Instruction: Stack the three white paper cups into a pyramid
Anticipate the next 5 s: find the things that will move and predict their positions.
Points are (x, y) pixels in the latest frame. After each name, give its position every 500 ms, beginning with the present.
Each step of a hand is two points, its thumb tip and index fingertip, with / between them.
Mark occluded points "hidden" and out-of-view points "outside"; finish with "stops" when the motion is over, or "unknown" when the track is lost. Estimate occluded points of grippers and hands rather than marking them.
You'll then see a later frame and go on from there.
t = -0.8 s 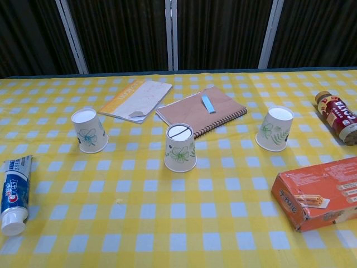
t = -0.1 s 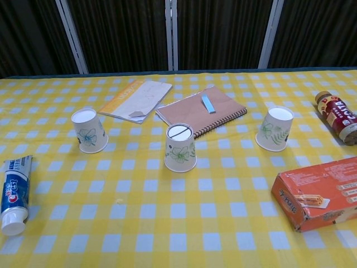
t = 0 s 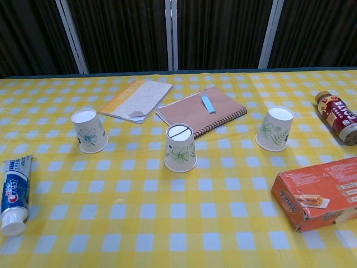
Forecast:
white paper cup with blue flower: (89, 131) (89, 131) (89, 131) (89, 131) (89, 131) (89, 127) (124, 129) (154, 144) (160, 145) stops
white paper cup with black line on its base: (180, 148) (180, 148) (180, 148) (180, 148) (180, 148) (180, 148) (180, 148) (186, 149) (192, 150) stops
left robot hand: outside outside outside (48, 110)/(71, 78) (70, 124)/(89, 100) (73, 121)/(88, 103) (107, 122)/(124, 103) (139, 136)/(155, 119) (137, 133)/(165, 89) (59, 109)/(86, 50) outside

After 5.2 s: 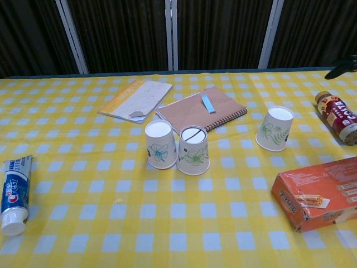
white paper cup with green flower and fern: (275, 129) (275, 129) (275, 127) (275, 127) (272, 127) (260, 109) (234, 89) (194, 94) (173, 107) (172, 112) (175, 115)
right robot hand: (356, 118)/(326, 78) (305, 128)/(283, 92) (290, 130)/(274, 103) (289, 127)/(274, 101) (286, 123)/(273, 100) (274, 105)/(264, 84) (250, 84)/(238, 61) (208, 89)/(196, 66) (186, 102)/(174, 78) (184, 108)/(172, 84) (191, 108)/(173, 75)

